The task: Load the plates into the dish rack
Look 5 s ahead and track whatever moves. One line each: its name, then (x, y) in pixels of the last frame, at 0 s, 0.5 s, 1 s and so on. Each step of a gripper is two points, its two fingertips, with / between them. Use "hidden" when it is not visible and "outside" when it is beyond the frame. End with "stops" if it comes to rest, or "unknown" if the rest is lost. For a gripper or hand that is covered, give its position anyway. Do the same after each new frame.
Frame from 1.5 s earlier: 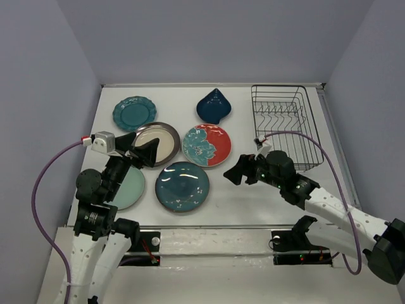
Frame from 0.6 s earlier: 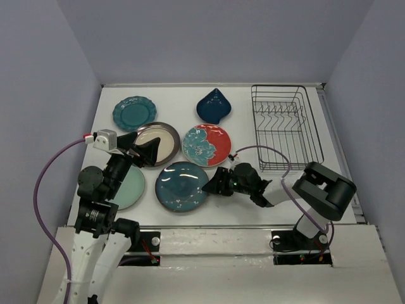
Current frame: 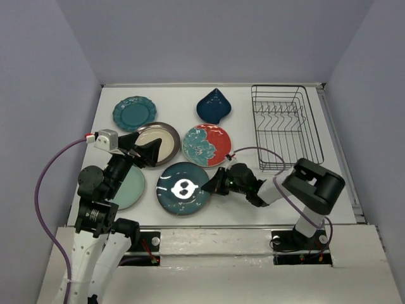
dark teal round plate: (184, 188) (231, 149) (278, 110) (312, 86) (308, 95) (304, 103) (301, 108) stops
robot's left gripper: (139, 132)/(160, 137) (140, 132)/(161, 138) (142, 135)/(162, 144) (147, 138)/(167, 151) (148, 139)/(167, 151) (148, 139)/(167, 151) (148, 138)/(168, 150) (137, 136)/(159, 139) (111, 139)/(133, 133) (114, 138)/(136, 132) (116, 137)/(138, 132)
robot's right gripper: (202, 187)/(202, 187) (246, 134)/(246, 134) (321, 76)/(321, 76) (335, 83)/(336, 83) (326, 94)/(326, 94) (318, 103)/(319, 103) (312, 91)/(331, 92) (225, 108)/(232, 108) (165, 175)/(172, 174) (141, 186)/(148, 186) (138, 187)/(140, 187)

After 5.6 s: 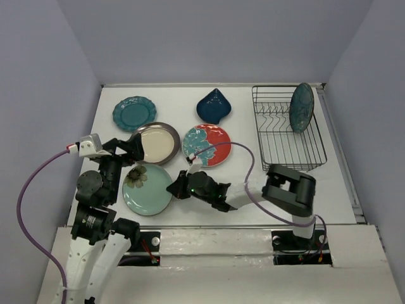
light green flower plate: (147, 189) (238, 98) (295, 98) hidden hidden hidden hidden hidden (298, 110) stops
robot's left gripper: (116, 137)/(139, 133) (115, 138)/(137, 135) (119, 139)/(141, 138) (121, 140)/(143, 140) (121, 140)/(143, 140) (121, 140)/(143, 140) (122, 140)/(144, 140) (126, 138)/(148, 138) stops
robot's right gripper: (168, 185)/(168, 185) (253, 107)/(253, 107) (306, 97)/(306, 97) (305, 98)/(305, 98) (313, 91)/(313, 91) (310, 96)/(310, 96) (304, 106)/(305, 106) (296, 88)/(317, 93) (232, 127)/(246, 130) (224, 152)/(234, 159) (220, 155)/(226, 161)

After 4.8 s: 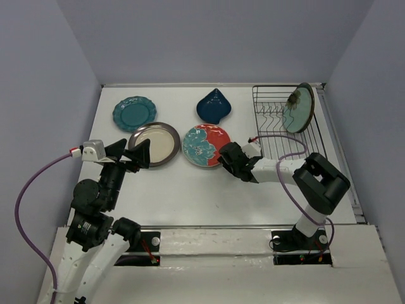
red and teal floral plate: (207, 145) (204, 144) (208, 148) (215, 141) (255, 100) (305, 84) (291, 97) (293, 98) (293, 100) (287, 108) (290, 108)
robot's right gripper: (222, 156)/(230, 164) (218, 153)/(221, 157) (222, 154)/(222, 154) (231, 147)/(231, 147) (272, 96)/(272, 96) (319, 74)/(319, 74) (307, 83)/(308, 83) (312, 84)/(312, 84) (309, 87)/(309, 87) (302, 96)/(304, 96) (299, 80)/(319, 85)

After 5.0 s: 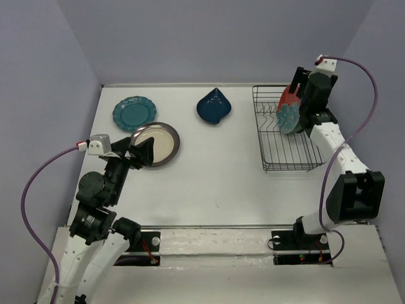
navy leaf-shaped plate: (214, 107) (214, 107) (214, 107) (214, 107) (215, 107) (217, 108) (213, 106) (222, 115) (229, 123) (237, 126) (258, 111)
robot's left gripper: (130, 137)/(152, 136) (163, 122)/(178, 120) (192, 108)/(202, 104) (193, 108)/(203, 105) (197, 109)/(204, 108) (204, 105)/(204, 105) (196, 102)/(196, 102) (201, 111)/(201, 111) (211, 123)/(211, 122) (204, 122)/(216, 121) (174, 115)/(195, 120)
robot's right gripper: (299, 80)/(319, 85) (261, 97)/(276, 101) (258, 130)/(269, 132) (252, 141)/(263, 142) (249, 143)/(260, 144) (250, 142)/(260, 143) (244, 138)/(257, 139) (235, 129)/(247, 131) (235, 128)/(244, 129) (242, 127)/(245, 128) (272, 98)/(276, 98)

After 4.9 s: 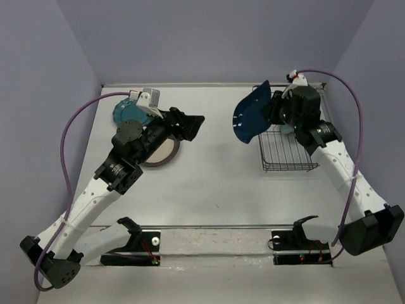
navy leaf-shaped plate: (253, 113) (271, 103) (283, 99) (283, 104) (280, 109) (279, 112) stops
cream plate with metallic rim: (155, 144) (155, 144) (155, 144) (155, 144) (155, 144) (155, 144) (155, 144) (155, 144) (155, 144) (158, 142) (164, 140)
robot's left gripper: (183, 113)/(202, 117) (165, 119)/(187, 125) (168, 124)/(190, 130) (169, 124)/(191, 131) (169, 124)/(191, 131) (169, 124)/(191, 130) (158, 123)/(180, 123) (128, 130)/(146, 122) (118, 153)/(133, 143) (130, 154)/(140, 146) (145, 145)/(146, 144)
robot's right gripper: (262, 109)/(266, 109) (291, 95)/(295, 94) (293, 86)/(297, 84) (292, 91)/(296, 90) (285, 100)/(288, 98) (280, 103)/(289, 100) (277, 84)/(298, 83) (246, 121)/(259, 121) (239, 131)/(251, 129) (237, 133)/(249, 132) (235, 134)/(246, 134)

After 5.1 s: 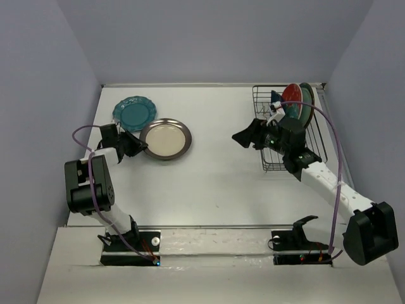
cream plate with metallic rim: (166, 139) (172, 142) (178, 132) (193, 139) (211, 129) (268, 100) (275, 97) (273, 98) (270, 100) (270, 101) (271, 104)
robot's left gripper: (146, 146)/(147, 145) (151, 146)/(152, 145) (156, 136)/(157, 135) (172, 140)/(173, 140) (164, 131)/(176, 128) (150, 131)/(167, 132) (157, 134)/(173, 137) (162, 136)/(178, 140) (164, 138)/(180, 142) stops
robot's right gripper: (232, 136)/(243, 136) (216, 147)/(227, 149) (206, 145)/(216, 147) (205, 144)/(207, 145) (221, 132)/(223, 132) (286, 102)/(289, 103) (288, 98)/(291, 97) (284, 95)/(287, 94) (282, 91)/(285, 90) (282, 91)/(285, 91) (281, 96)/(284, 96)

